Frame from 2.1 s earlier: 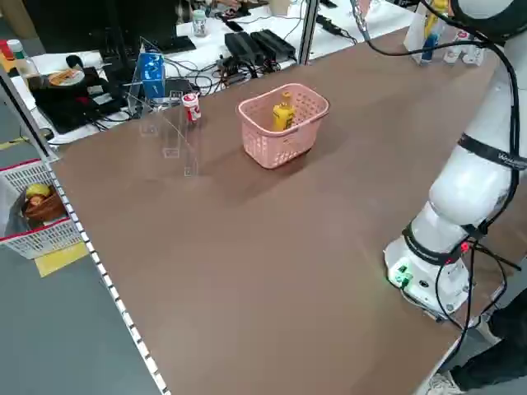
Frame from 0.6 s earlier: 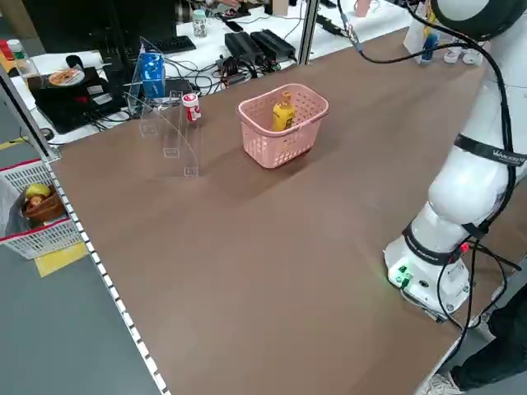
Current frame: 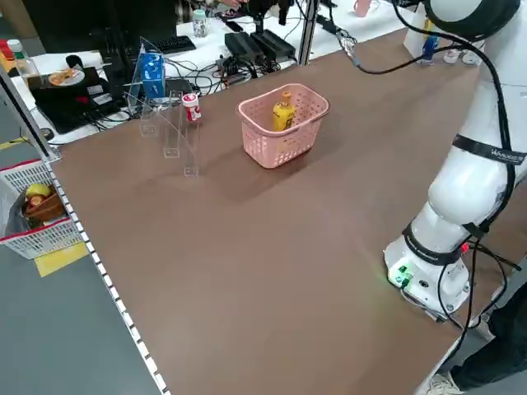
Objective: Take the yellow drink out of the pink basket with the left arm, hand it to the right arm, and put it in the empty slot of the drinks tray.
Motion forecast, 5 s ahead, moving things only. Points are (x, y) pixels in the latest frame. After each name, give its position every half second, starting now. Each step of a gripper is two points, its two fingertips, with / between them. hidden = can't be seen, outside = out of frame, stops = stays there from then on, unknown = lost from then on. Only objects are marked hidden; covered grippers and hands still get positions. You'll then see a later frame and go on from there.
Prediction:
left gripper: (260, 33)/(282, 24) (265, 51)/(284, 41) (270, 68)/(286, 58) (272, 81)/(289, 70) (275, 90)/(291, 78) (276, 95)/(292, 83) (278, 100)/(293, 88) (279, 101)/(292, 90) stops

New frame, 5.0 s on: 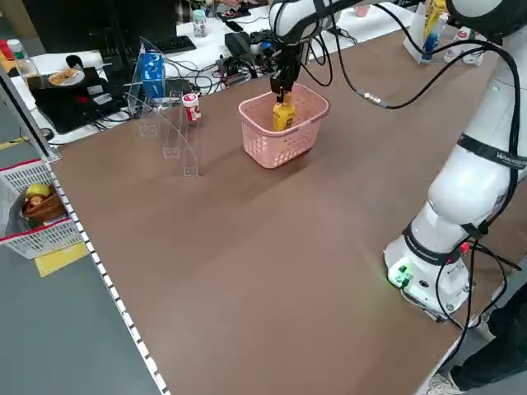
yellow drink bottle: (282, 120) (282, 120) (282, 120) (282, 120) (282, 120) (282, 120) (281, 113) (280, 105) (281, 93) (285, 75) (290, 59)
left gripper: (280, 102)/(289, 92) (281, 102)/(290, 93) (282, 103)/(290, 94) (283, 103)/(291, 95) (283, 102)/(290, 95) (282, 102)/(290, 95) (282, 93)/(289, 87) (281, 82)/(289, 76) (282, 67)/(290, 61) (287, 47)/(294, 42) (292, 29)/(299, 25)

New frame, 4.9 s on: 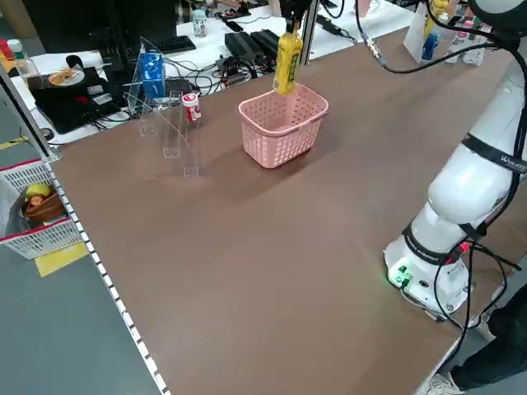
yellow drink bottle: (288, 61) (299, 52) (309, 44) (325, 44) (342, 46) (351, 52) (358, 59) (364, 65) (370, 71) (374, 76) (377, 79)
left gripper: (290, 31)/(297, 26) (300, 22)/(307, 18) (310, 13)/(317, 9) (328, 14)/(335, 10) (347, 17)/(354, 13) (357, 25)/(364, 21) (366, 34)/(372, 30) (372, 41)/(378, 37) (377, 48)/(383, 44) (382, 55)/(388, 51) (385, 59)/(391, 54)

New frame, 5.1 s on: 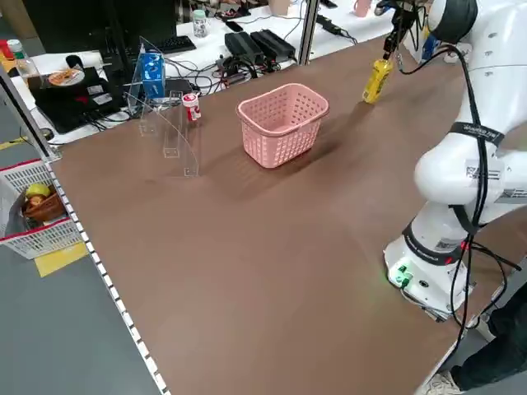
left gripper: (385, 59)/(391, 55) (386, 62)/(392, 57) (387, 64)/(393, 59) (385, 59)/(391, 53) (374, 36)/(382, 30) outside outside outside outside outside outside

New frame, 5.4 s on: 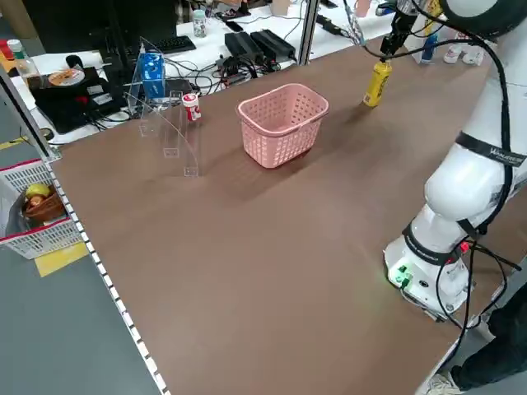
yellow drink bottle: (378, 82) (382, 75) (386, 68) (409, 38) hidden hidden hidden hidden hidden hidden hidden
right gripper: (383, 61)/(390, 58) (387, 53)/(394, 50) (391, 46)/(398, 43) outside outside outside outside outside outside outside outside

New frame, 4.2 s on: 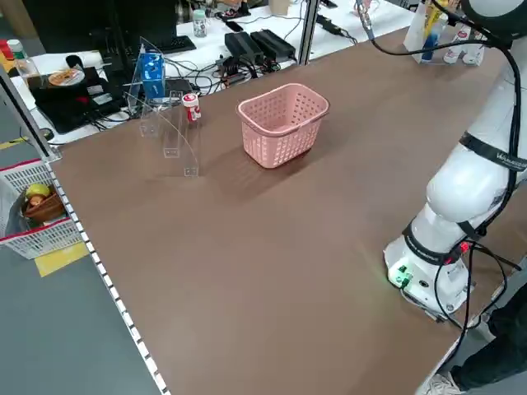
yellow drink bottle: hidden hidden hidden (456, 5) (455, 8) (454, 12) (453, 14) (452, 16) stops

